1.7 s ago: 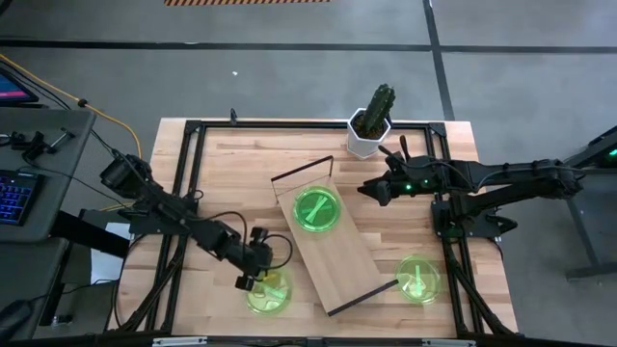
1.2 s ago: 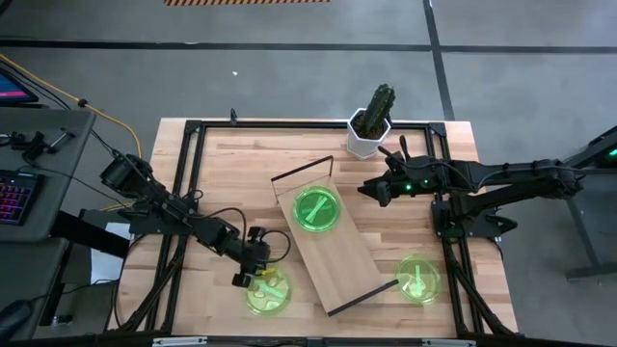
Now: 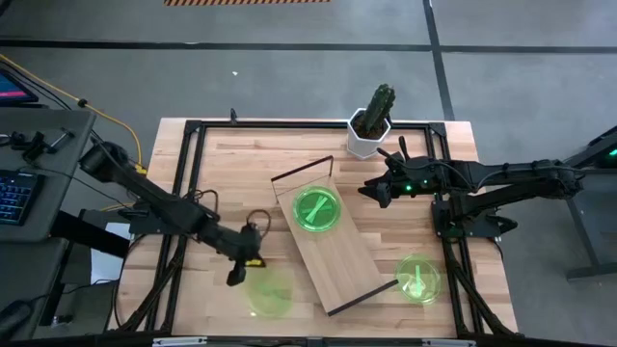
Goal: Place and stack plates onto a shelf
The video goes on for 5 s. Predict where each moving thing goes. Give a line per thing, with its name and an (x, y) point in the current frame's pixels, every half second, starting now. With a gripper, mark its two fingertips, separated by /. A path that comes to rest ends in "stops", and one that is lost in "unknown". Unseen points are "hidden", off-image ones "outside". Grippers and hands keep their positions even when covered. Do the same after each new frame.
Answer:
translucent green plate: (267, 292) (321, 266) (346, 261) (345, 263) (339, 270) stops
robot's left gripper: (265, 267)/(265, 267) (308, 238)/(308, 238) (333, 243)/(333, 243) (332, 242)/(332, 242) (331, 238)/(333, 241) (323, 210)/(327, 218) (299, 202)/(301, 209) (299, 200)/(301, 207) stops
robot's right gripper: (359, 189)/(364, 185) (359, 188)/(365, 184) (360, 189)/(365, 184) (360, 189)/(366, 184) (360, 190)/(366, 185) (360, 190)/(366, 184) (373, 196)/(381, 192) (404, 222)/(416, 219) (424, 255)/(429, 250) (423, 276)/(424, 276) (421, 273)/(421, 273)

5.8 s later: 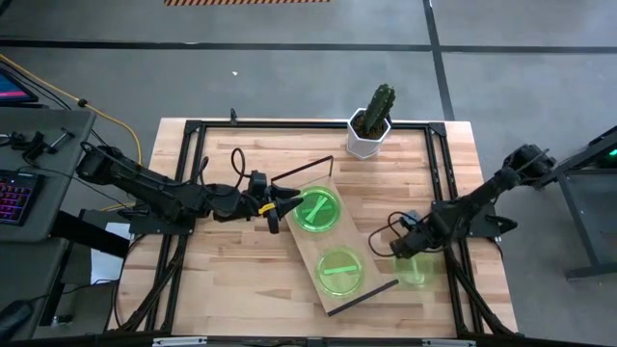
translucent green plate: (415, 267) (408, 252) (402, 236) (400, 233) (399, 232) (399, 232) (399, 232) (399, 232) (398, 231) (392, 228) (384, 225)
robot's right gripper: (408, 247)/(408, 247) (399, 229)/(399, 229) (388, 216)/(388, 216) (390, 206)/(390, 206) (408, 232)/(412, 231) (417, 242)/(428, 243) (415, 234)/(426, 236) (411, 233)/(422, 234) (416, 234)/(417, 234) (412, 227)/(412, 227) (406, 218)/(406, 218)

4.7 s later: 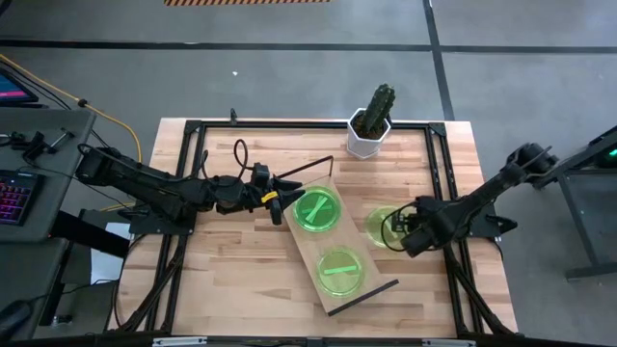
translucent green plate: (339, 271) (339, 271) (339, 271) (339, 271) (339, 271) (339, 271) (339, 271) (339, 271) (338, 271) (331, 270) (318, 267)
translucent green plate: (388, 227) (381, 225) (380, 225) (372, 227) hidden hidden hidden hidden hidden hidden hidden
wooden shelf with black handles: (332, 240) (332, 240) (332, 240) (332, 240) (332, 240) (332, 240) (332, 240) (332, 240) (330, 240) (324, 238) (312, 235)
stack of green plates: (316, 208) (316, 208) (316, 208) (316, 208) (316, 208) (316, 208) (316, 208) (316, 208) (315, 208) (311, 206) (305, 202)
robot's left gripper: (303, 185)/(305, 191) (303, 185)/(305, 191) (303, 185)/(305, 191) (303, 185)/(305, 191) (302, 185)/(305, 191) (302, 185)/(305, 190) (297, 223)/(297, 229) (278, 252)/(278, 252) (278, 268)/(278, 268) (271, 249)/(271, 249) (266, 226)/(266, 226)
robot's right gripper: (409, 223)/(409, 223) (404, 214)/(404, 214) (402, 218)/(404, 218) (396, 216)/(405, 218) (388, 216)/(395, 217) (388, 216)/(395, 217) (381, 228)/(384, 228) (387, 253)/(387, 253) (405, 276)/(406, 276) (397, 290)/(397, 290) (367, 287)/(367, 287)

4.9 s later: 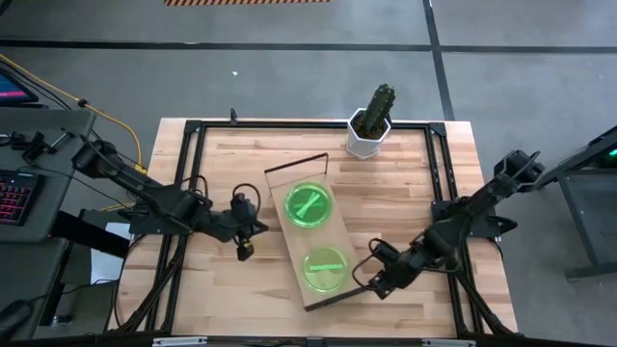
translucent green plate: (325, 269) (311, 266) stops
robot's left gripper: (269, 229)/(269, 229) (261, 218)/(261, 218) (261, 218)/(261, 218) (261, 215)/(261, 215) (261, 211)/(261, 211) (261, 209)/(261, 209) (261, 208)/(261, 208) stops
robot's right gripper: (376, 289)/(376, 289) (333, 270)/(333, 270) (355, 238)/(355, 238) (349, 234)/(349, 234) (343, 230)/(343, 230) (338, 232)/(338, 232) (344, 233)/(344, 233) (376, 228)/(376, 228) (386, 221)/(386, 221) (375, 217)/(376, 216) (368, 213)/(376, 212)

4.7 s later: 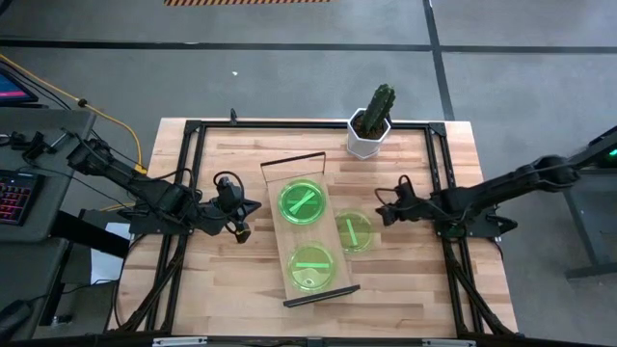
translucent green plate: (352, 231) (352, 231) (348, 232) (354, 233) (361, 232) (364, 231) (364, 231) (364, 231) (364, 232) (360, 233) (356, 235)
robot's right gripper: (375, 211)/(379, 209) (364, 215)/(372, 214) (355, 223)/(363, 220) (364, 223)/(364, 223) (384, 214)/(384, 214) (388, 213)/(388, 213) (380, 213)/(386, 213) (374, 214)/(380, 214) (369, 217)/(375, 215) (373, 219)/(374, 219) (372, 223)/(372, 223)

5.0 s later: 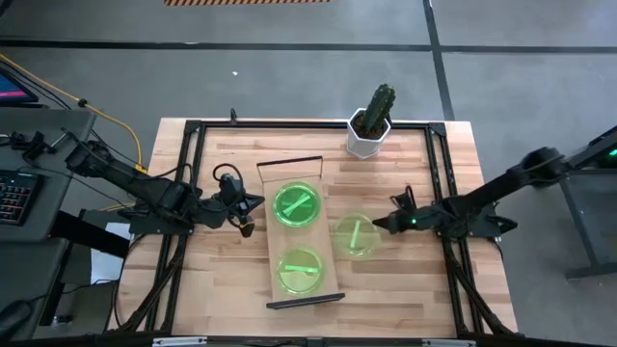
translucent green plate: (300, 270) (300, 270) (300, 270) (300, 270) (300, 270) (298, 272) (295, 276) (295, 276) (295, 275) (300, 268) (306, 258)
translucent green plate: (356, 235) (347, 238) (310, 255) (301, 264) (302, 266) (299, 271) (296, 276) (295, 277) (295, 276) (300, 269) (306, 258)
robot's right gripper: (372, 223)/(372, 223) (367, 220)/(367, 220) (329, 237)/(329, 237) (316, 248)/(316, 248) (314, 251)/(314, 251) (311, 257)/(316, 251) (316, 265)/(320, 256) (315, 274)/(315, 271) (310, 278)/(310, 278) (316, 266)/(316, 266) (320, 247)/(320, 247)

